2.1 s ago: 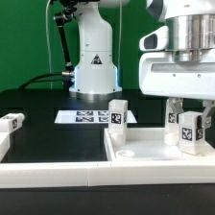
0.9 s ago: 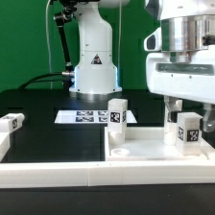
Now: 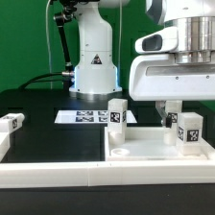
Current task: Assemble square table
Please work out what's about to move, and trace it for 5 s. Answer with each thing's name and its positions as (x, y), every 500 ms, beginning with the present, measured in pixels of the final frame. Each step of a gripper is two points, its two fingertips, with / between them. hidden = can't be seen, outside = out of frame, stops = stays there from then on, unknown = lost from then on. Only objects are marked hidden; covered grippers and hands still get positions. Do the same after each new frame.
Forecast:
gripper: (172, 127)/(213, 127) (170, 127)/(208, 126) (180, 127)/(198, 127) (183, 125)/(200, 127) (185, 125)/(197, 129) (188, 125)/(196, 129) (183, 123)/(205, 132) (175, 126)/(213, 130) (172, 128)/(213, 128) (172, 129)/(210, 127) (182, 129)/(199, 128)

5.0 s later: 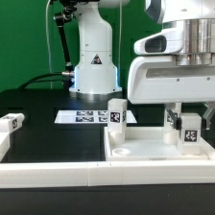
white square tabletop: (153, 148) (149, 148) (147, 148) (146, 148) (146, 148) (146, 148) (146, 148) (146, 148) (143, 147) (141, 146) (135, 144)
white table leg: (189, 136) (184, 137) (179, 137) (179, 137) (181, 137) (181, 137) (181, 137) (179, 137) (176, 137) (172, 137) (164, 136)
white table leg: (117, 119) (116, 119) (115, 119) (114, 118) (115, 118) (115, 118) (115, 118) (115, 118) (116, 117) (117, 116) (118, 113)
gripper: (182, 129)/(199, 128) (173, 129)/(190, 130) (172, 127)/(184, 131) (174, 127)/(181, 132) (173, 124)/(190, 133) (165, 127)/(196, 133) (163, 127)/(203, 131) (155, 129)/(196, 130) (165, 130)/(183, 130) (166, 129)/(184, 131) (157, 127)/(173, 131)

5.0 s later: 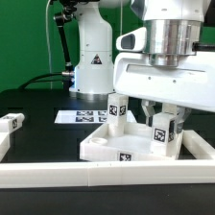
gripper: (157, 127)/(173, 131) (151, 120)/(185, 126) (131, 102)/(168, 105) (110, 98)/(147, 100) (65, 100)/(101, 102) (22, 102)/(56, 105) (18, 101)/(51, 104) (15, 100)/(44, 103) (6, 100)/(34, 102) outside/(21, 106) outside/(12, 107)

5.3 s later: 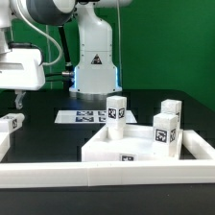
white table leg: (10, 123) (10, 123) (10, 123) (10, 123) (10, 123) (10, 123) (10, 123) (20, 113) (39, 98) (39, 102) (52, 104)
gripper: outside/(14, 108) outside/(14, 114) outside/(15, 118) outside/(15, 120) outside/(19, 122) outside/(19, 123) outside/(12, 122) (7, 115)/(20, 116) (32, 92)/(45, 94) (29, 100)/(43, 101) (46, 98)/(61, 99)

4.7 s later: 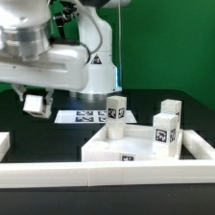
white table leg: (37, 106) (63, 103) (69, 102) (77, 103) (86, 103) (90, 104) (84, 105) (91, 109) (97, 118) (98, 116) (98, 116)
gripper: (32, 100)/(46, 102) (56, 94)/(72, 95) (61, 90)/(78, 92) (88, 90)/(106, 91) (95, 88)/(113, 89) (83, 90)/(101, 91) (75, 92)/(92, 93) (85, 95)/(102, 96) (91, 105)/(108, 106) (94, 106)/(111, 107) (91, 102)/(108, 103)

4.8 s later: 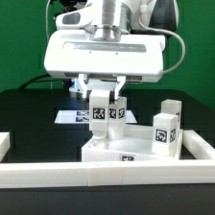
white table leg: (165, 136) (165, 136) (165, 136) (165, 136) (165, 136) (165, 136) (165, 134) (166, 133) stops
white table leg: (116, 116) (116, 116) (116, 116) (116, 116) (117, 115) (116, 115) (111, 115) (107, 115) (104, 115) stops
white table leg: (171, 121) (171, 121) (171, 121) (171, 121) (171, 120) (170, 120) (165, 118) (160, 117) (157, 116) stops
white table leg: (99, 115) (98, 119) (99, 120) (99, 120) (101, 121) (102, 122) (101, 125) (101, 127) stops
gripper: (92, 102)/(109, 103) (90, 105)/(107, 106) (92, 106)/(109, 107) (92, 106)/(109, 107) (92, 106)/(109, 107) (94, 108)/(111, 109) (94, 115)/(110, 117) (94, 118)/(116, 120) (86, 117)/(123, 121) (83, 110)/(121, 112) (81, 116)/(118, 116)

